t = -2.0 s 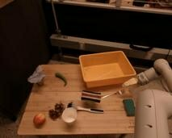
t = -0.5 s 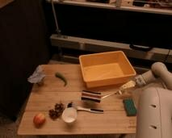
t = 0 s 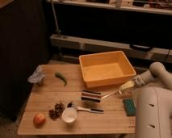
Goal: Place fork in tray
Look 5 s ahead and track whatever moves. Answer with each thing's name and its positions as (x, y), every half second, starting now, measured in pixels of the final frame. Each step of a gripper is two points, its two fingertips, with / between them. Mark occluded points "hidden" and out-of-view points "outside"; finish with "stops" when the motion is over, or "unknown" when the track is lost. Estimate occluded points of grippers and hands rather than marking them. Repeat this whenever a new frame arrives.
metal fork: (114, 94) (114, 94) (114, 94) (114, 94) (114, 94) (113, 94) (111, 95) (110, 95) (111, 94) (111, 90) (111, 89)
robot's right gripper: (125, 90)/(120, 89) (125, 90)/(119, 89) (124, 90)/(119, 88) (124, 90)/(119, 88) (124, 90)/(119, 88) (123, 91)/(118, 89) (121, 91)/(118, 90) (119, 91)/(119, 91) (121, 89)/(121, 89) (121, 85)/(121, 85) (121, 83)/(121, 83)

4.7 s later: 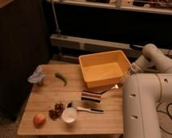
metal fork: (111, 89) (111, 89) (111, 89) (112, 89) (119, 87) (125, 81) (126, 77) (126, 77) hidden hidden hidden
robot's right gripper: (121, 83)/(120, 83) (121, 83)/(120, 83) (121, 83)/(120, 83) (121, 83)/(120, 83) (128, 80)/(127, 80) (133, 72)/(132, 73) (134, 69)/(133, 70) (134, 69)/(133, 70) (134, 71)/(133, 71) (136, 70)/(135, 71) (141, 65)/(140, 65)

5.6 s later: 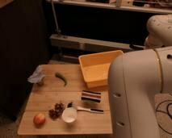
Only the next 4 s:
metal fork: hidden hidden hidden hidden (117, 68) (114, 70) (111, 70) (110, 74) (110, 74)
robot's right gripper: (147, 54)/(146, 55) (150, 45)/(149, 46) (138, 45)/(137, 45) (128, 53)/(127, 53) (123, 60)/(122, 61) (122, 64)/(119, 64) (122, 63)/(113, 65) (121, 63)/(112, 65) (121, 62)/(112, 65)

